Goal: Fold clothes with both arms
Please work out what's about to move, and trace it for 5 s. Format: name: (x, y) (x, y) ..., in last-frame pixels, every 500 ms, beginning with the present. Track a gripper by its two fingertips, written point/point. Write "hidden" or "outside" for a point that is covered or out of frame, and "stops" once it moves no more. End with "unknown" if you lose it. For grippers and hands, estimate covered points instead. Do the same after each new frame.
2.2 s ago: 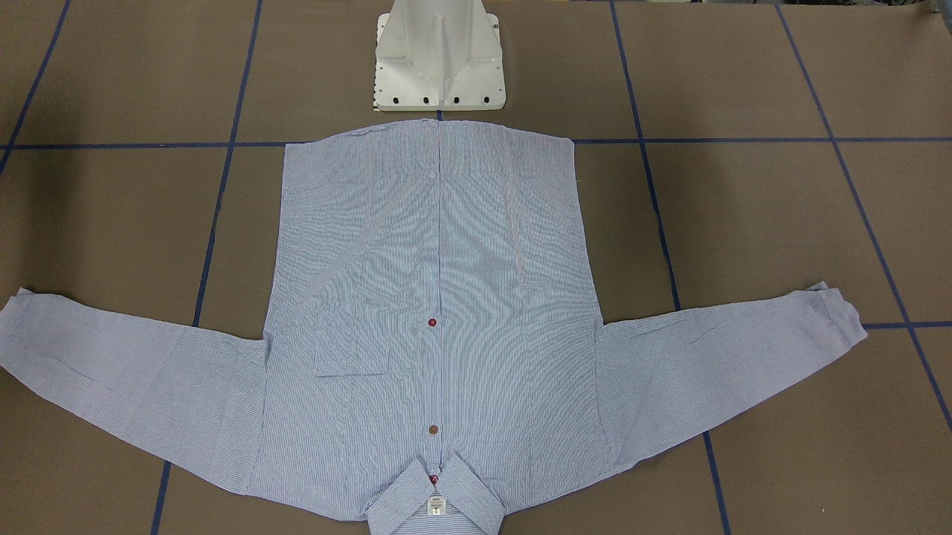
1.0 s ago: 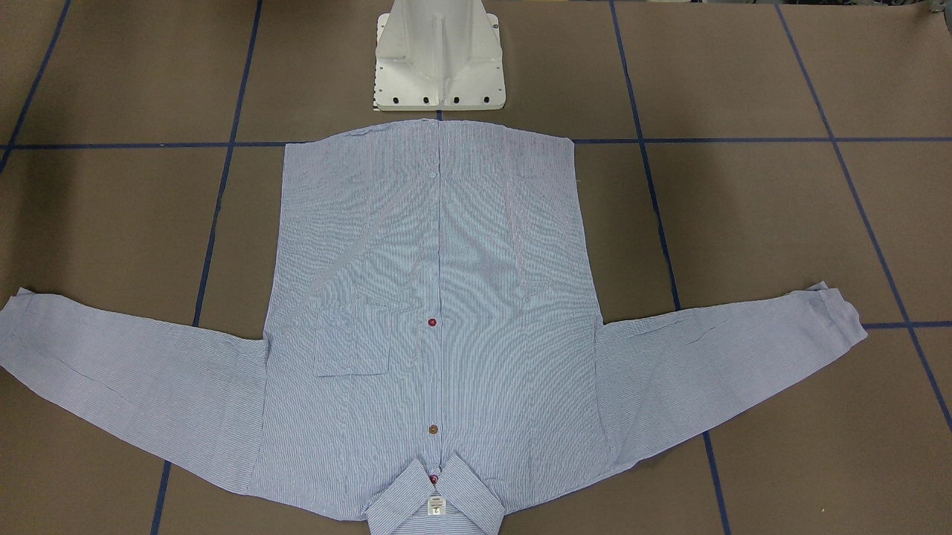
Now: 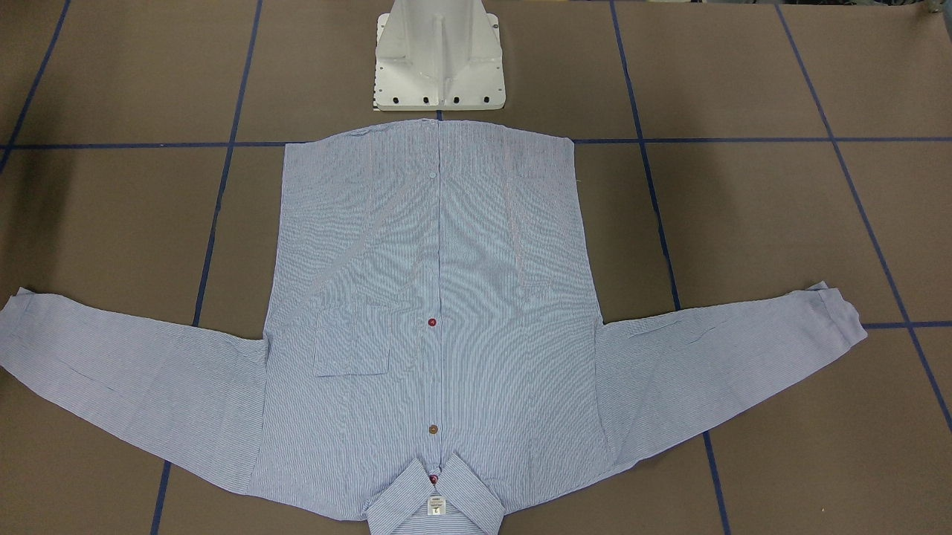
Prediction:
light blue striped shirt: (433, 339) (433, 339) (433, 339) (433, 339) (433, 339) (433, 339) (435, 339) (443, 339) (465, 338) (480, 337) (484, 336)
robot's right gripper: outside outside (2, 307)/outside (36, 304)/(5, 283) (43, 303)/(13, 283) (41, 302)/(20, 287) (43, 301)/(41, 299) (100, 326)/(98, 325) (262, 344)/(259, 343) (402, 345)/(399, 344) (447, 340)/(444, 339)

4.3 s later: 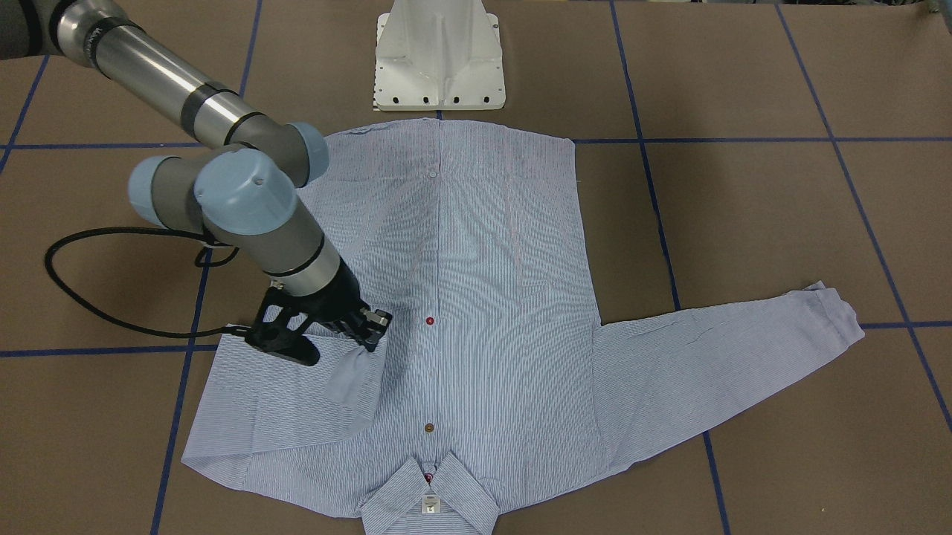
robot's left gripper: outside outside outside outside outside/(935, 183) (924, 246)/(869, 236) (881, 278)/(841, 278) (870, 294)/(840, 298) (852, 302)/(827, 306) (839, 302)/(817, 306) (822, 306)/(821, 306)
robot's right gripper: (368, 345)/(365, 344) (441, 341)/(437, 340) (457, 338)/(454, 338) (460, 341)/(457, 340) (487, 341)/(452, 332) (482, 331)/(431, 317) (463, 323)/(413, 309) (454, 321)/(405, 307) stops

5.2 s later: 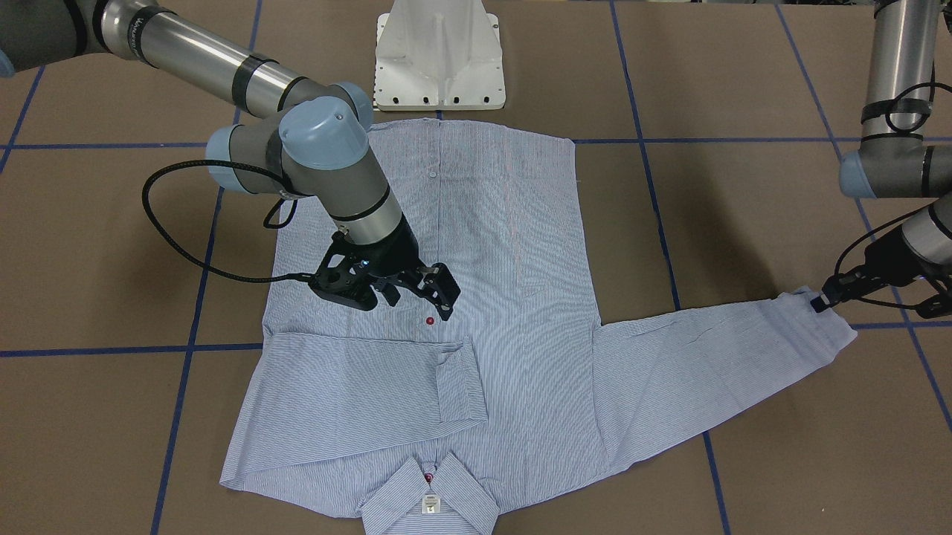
light blue striped shirt: (485, 336) (466, 335) (448, 334) (434, 333) stops
robot's left gripper: (815, 309)/(814, 309) (762, 340)/(761, 340) (582, 343)/(581, 343) (445, 314)/(444, 314) (397, 295)/(396, 294) (388, 294)/(373, 291) (397, 285)/(342, 276) (472, 248)/(424, 241) (518, 220)/(474, 210) (518, 211)/(474, 198) (517, 209)/(473, 196)
robot's right gripper: (447, 316)/(398, 303) (396, 315)/(350, 301) (314, 335)/(269, 318) (254, 343)/(211, 325) (244, 345)/(201, 326) (243, 346)/(200, 326) (255, 333)/(212, 316) (297, 251)/(258, 238) (312, 192)/(282, 174) (310, 166)/(285, 147) (301, 149)/(277, 130)

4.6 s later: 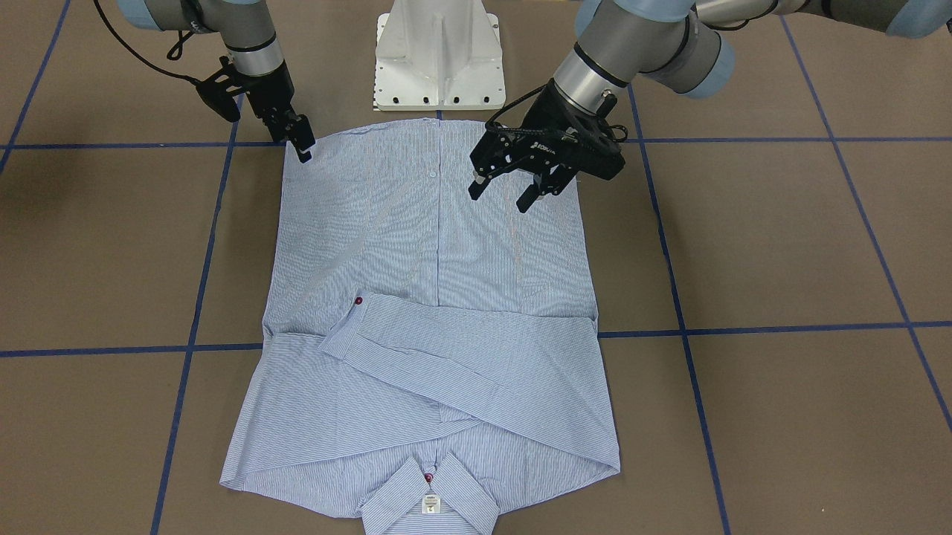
robot's left gripper: (518, 210)/(474, 197) (517, 209)/(473, 196) (520, 212)/(475, 198) (519, 211)/(474, 198) (520, 211)/(475, 198) (522, 207)/(478, 195) (555, 154)/(517, 156) (581, 127)/(551, 133) (580, 119)/(552, 126) (575, 125)/(548, 131) (578, 132)/(554, 138)
robot's right gripper: (307, 160)/(282, 141) (302, 149)/(278, 130) (303, 149)/(280, 131) (304, 151)/(285, 135) (297, 148)/(293, 144) (296, 145)/(296, 144) stops

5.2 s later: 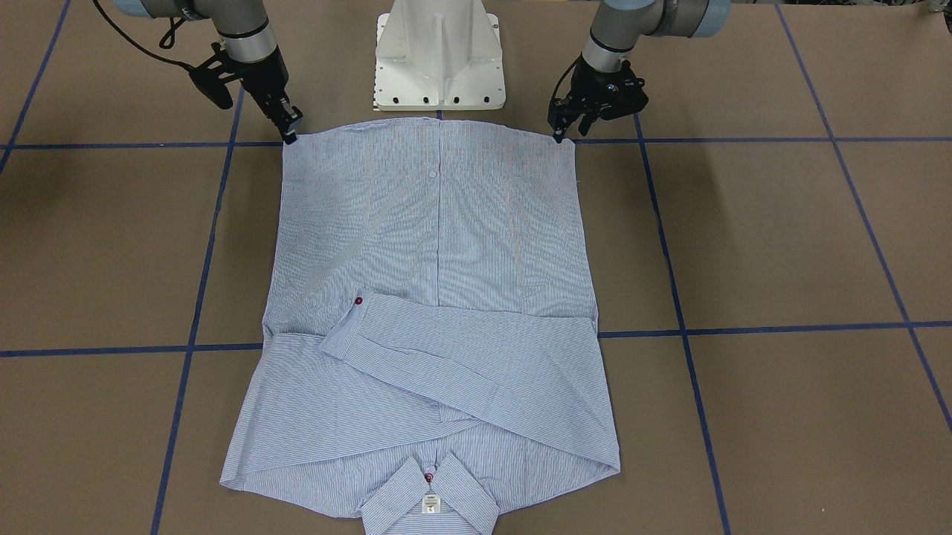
light blue striped shirt: (427, 330) (427, 330) (427, 330) (427, 329) (425, 325) (424, 324) (424, 330) (424, 337) (424, 345) (425, 364) (425, 383)
robot's left gripper: (580, 135)/(556, 142) (579, 138)/(557, 144) (576, 144)/(556, 149) (566, 148)/(565, 148) (557, 132)/(557, 132) (548, 112)/(548, 112) (564, 144)/(563, 144) (577, 161)/(577, 161) (585, 206)/(585, 206) (604, 269)/(604, 269) (613, 318)/(613, 318)
robot's right gripper: (292, 141)/(292, 141) (292, 141)/(292, 141) (292, 141)/(291, 141) (292, 141)/(291, 141) (287, 137)/(287, 137) (276, 132)/(275, 131) (279, 153)/(279, 152) (251, 171)/(251, 170) (238, 197)/(238, 197) (232, 270)/(232, 270) (216, 333)/(216, 332)

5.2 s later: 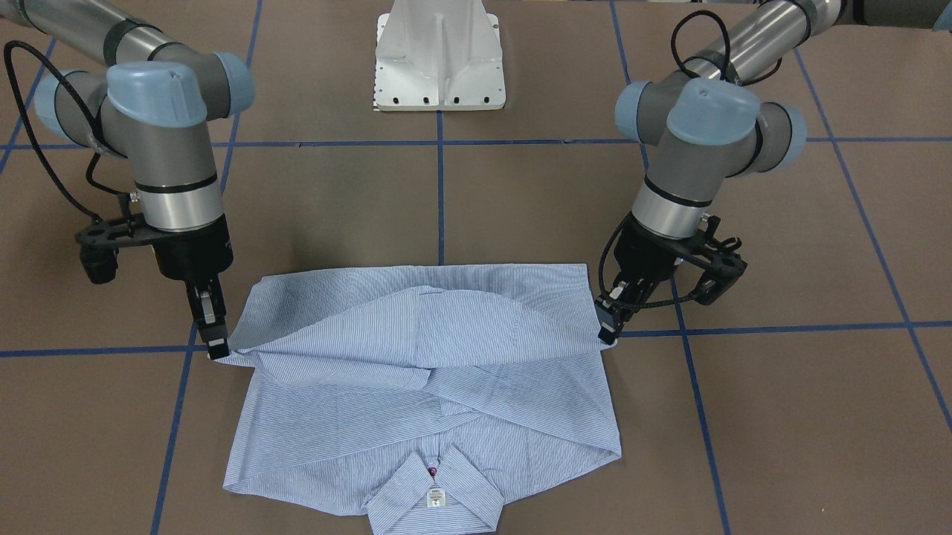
robot's left gripper: (608, 339)/(607, 340) (613, 384)/(613, 385) (610, 402)/(610, 403) (615, 416)/(614, 417) (661, 421)/(631, 438) (667, 384)/(637, 396) (669, 368)/(638, 378) (669, 350)/(638, 360) stops
robot's right gripper: (222, 355)/(222, 355) (226, 404)/(226, 403) (228, 432)/(228, 432) (235, 446)/(235, 446) (233, 481)/(224, 449) (237, 413)/(224, 375) (258, 319)/(248, 287) (280, 300)/(269, 270) (280, 306)/(269, 277) (278, 306)/(269, 281) (275, 299)/(272, 291)

